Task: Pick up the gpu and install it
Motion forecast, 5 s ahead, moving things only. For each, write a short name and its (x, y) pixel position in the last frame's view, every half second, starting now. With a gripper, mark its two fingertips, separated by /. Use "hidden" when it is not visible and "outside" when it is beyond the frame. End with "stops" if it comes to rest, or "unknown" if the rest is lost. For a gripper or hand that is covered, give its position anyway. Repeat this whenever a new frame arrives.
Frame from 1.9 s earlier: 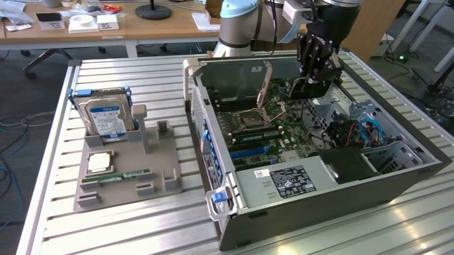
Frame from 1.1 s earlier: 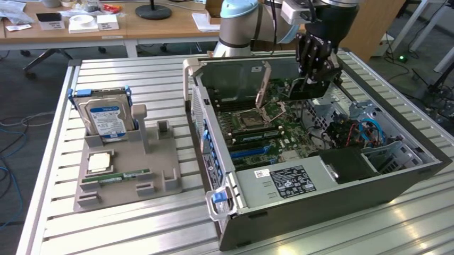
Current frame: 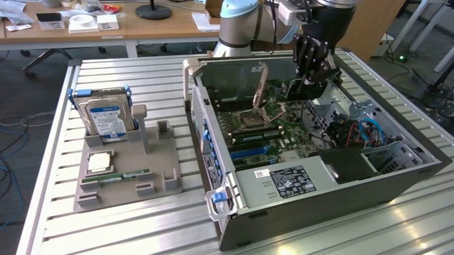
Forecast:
graphics card with metal bracket: (290, 90) (289, 91) (287, 93) (286, 94) (285, 95) (284, 96) (283, 97) (282, 98) (281, 99) stops
gripper: (297, 86)/(300, 91) (295, 87)/(299, 92) (294, 88)/(298, 93) (293, 89)/(296, 94) (292, 90)/(295, 95) (290, 91)/(293, 96) (289, 92)/(292, 97) (289, 93)/(292, 97) stops

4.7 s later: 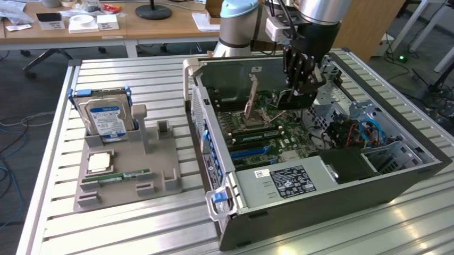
graphics card with metal bracket: (280, 101) (279, 101) (278, 102) (277, 103) (276, 104) (275, 105) (275, 105) (274, 106) (273, 107) stops
gripper: (288, 95)/(291, 100) (287, 96)/(290, 101) (286, 96)/(289, 101) (285, 97)/(288, 102) (283, 98)/(286, 103) (282, 99)/(285, 104) (280, 100)/(283, 105) (280, 101)/(283, 106) (280, 102)/(283, 107) stops

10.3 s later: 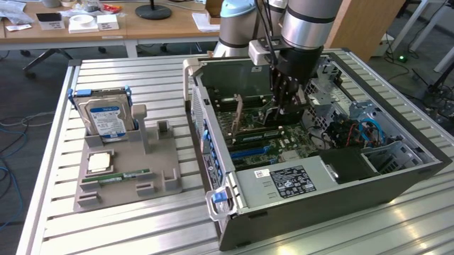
graphics card with metal bracket: (267, 117) (267, 117) (266, 118) (266, 119) (266, 120) (266, 121) (265, 122) (265, 124) stops
gripper: (274, 113)/(277, 118) (273, 113)/(276, 118) (273, 114)/(276, 120) (273, 116)/(275, 121) (273, 116)/(275, 121) (272, 116)/(275, 121) (272, 118)/(275, 123) (271, 119)/(274, 125) (271, 121)/(273, 126) stops

